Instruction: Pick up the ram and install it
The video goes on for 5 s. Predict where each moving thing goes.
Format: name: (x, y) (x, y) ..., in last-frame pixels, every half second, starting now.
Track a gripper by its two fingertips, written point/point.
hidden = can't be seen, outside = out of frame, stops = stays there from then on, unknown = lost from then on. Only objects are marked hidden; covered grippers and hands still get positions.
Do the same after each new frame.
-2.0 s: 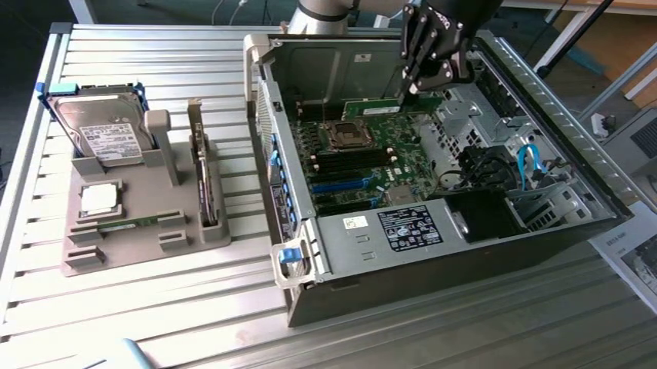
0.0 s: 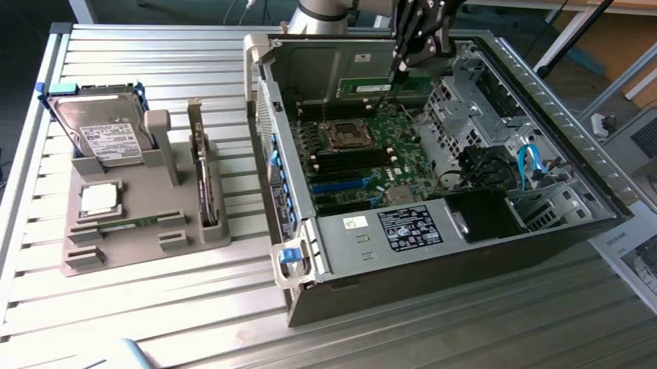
green RAM stick: (385, 87) (381, 88) (379, 89) (378, 90) (377, 91) (377, 92) (377, 93) (378, 95) (378, 96) (379, 97) (377, 102)
black robot gripper: (397, 84)/(396, 80) (393, 85)/(392, 81) (390, 86)/(389, 82) (389, 87)/(388, 83) (389, 89)/(388, 84) (388, 90)/(387, 86) (388, 91)/(387, 87) (388, 92)/(387, 88) (389, 94)/(388, 90) (389, 95)/(388, 91) (386, 100)/(385, 96)

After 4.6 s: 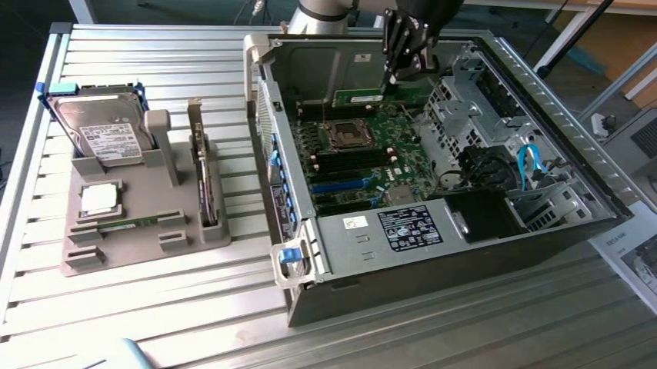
green RAM stick: (379, 97) (376, 103) (373, 109) (371, 116) (368, 123) (366, 128) (364, 131) (363, 134) (362, 136) (362, 139) (362, 142)
black robot gripper: (389, 95)/(388, 91) (386, 101)/(385, 97) (383, 107)/(382, 103) (379, 115)/(378, 111) (377, 121)/(376, 117) (375, 126)/(374, 122) (374, 129)/(373, 125) (372, 132)/(371, 128) (372, 134)/(371, 130) (372, 137)/(371, 133) (372, 140)/(371, 136)

